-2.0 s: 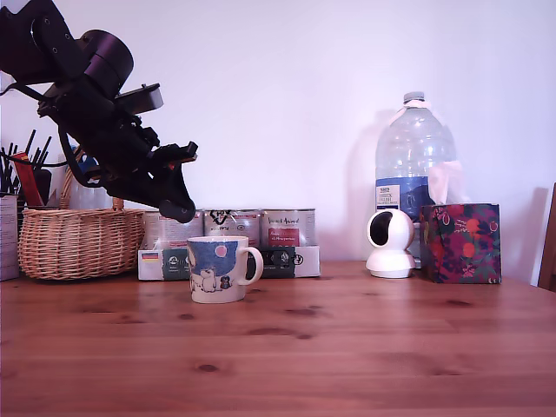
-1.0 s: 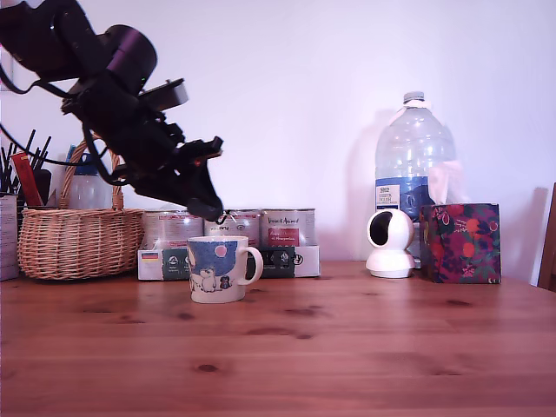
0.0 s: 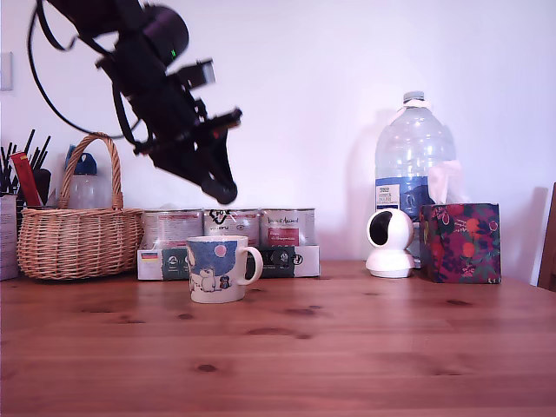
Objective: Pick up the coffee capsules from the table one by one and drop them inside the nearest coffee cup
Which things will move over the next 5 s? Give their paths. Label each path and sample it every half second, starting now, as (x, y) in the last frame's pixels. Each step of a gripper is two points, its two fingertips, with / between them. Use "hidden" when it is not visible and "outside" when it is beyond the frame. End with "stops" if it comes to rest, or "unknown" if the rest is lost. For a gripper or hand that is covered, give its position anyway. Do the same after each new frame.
dark coffee capsule: (220, 189) (216, 222) (218, 216) hidden hidden hidden hidden hidden hidden hidden hidden
gripper: (218, 195)/(232, 192) (214, 226)/(228, 223) (217, 217)/(231, 215) (207, 218)/(238, 214) (211, 168)/(230, 164) (190, 86)/(190, 86) (111, 85)/(111, 85) (8, 77)/(9, 76) outside stops

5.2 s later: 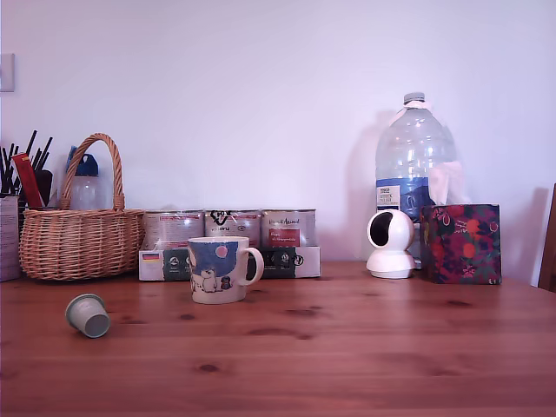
light green coffee capsule: (88, 315) (83, 316) (86, 316) (87, 315) (86, 315) (86, 315) (88, 315) (97, 314) (99, 313) (108, 311) (116, 301)
gripper: outside outside/(39, 149) outside/(60, 186) (42, 249)/(103, 227) (52, 285)/(111, 263) (55, 322)/(110, 298) (73, 323)/(126, 299) (86, 330)/(138, 307) (88, 331)/(130, 314) (94, 329)/(115, 321) (96, 325)/(115, 324)

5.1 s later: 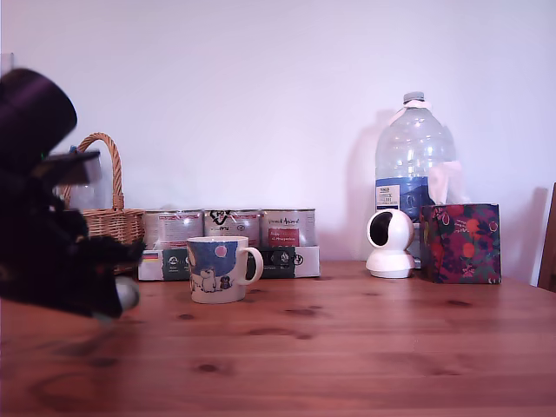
light green coffee capsule: (117, 299) (129, 208) (137, 186) (170, 168) (202, 170) (218, 190) (214, 212) (209, 223) (209, 226) hidden hidden
gripper: (97, 319)/(116, 319) (106, 218)/(124, 217) (116, 204)/(132, 202) (152, 167)/(167, 164) (192, 169)/(206, 166) (209, 191)/(222, 189) (199, 225)/(212, 223) (196, 227)/(209, 225) (191, 228)/(216, 224) (179, 225)/(211, 220) (175, 99)/(183, 96)

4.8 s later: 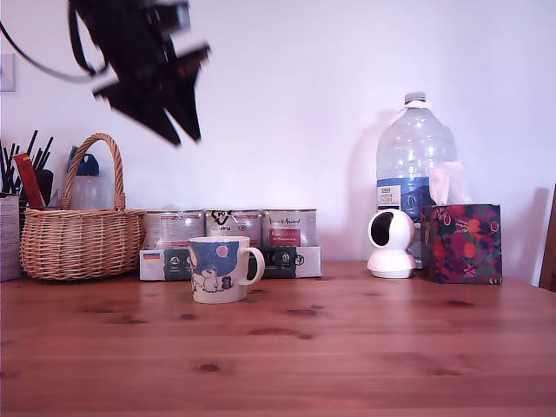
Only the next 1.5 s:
gripper: (178, 145)/(196, 141) (137, 66)/(137, 66) (41, 153)/(41, 153) outside

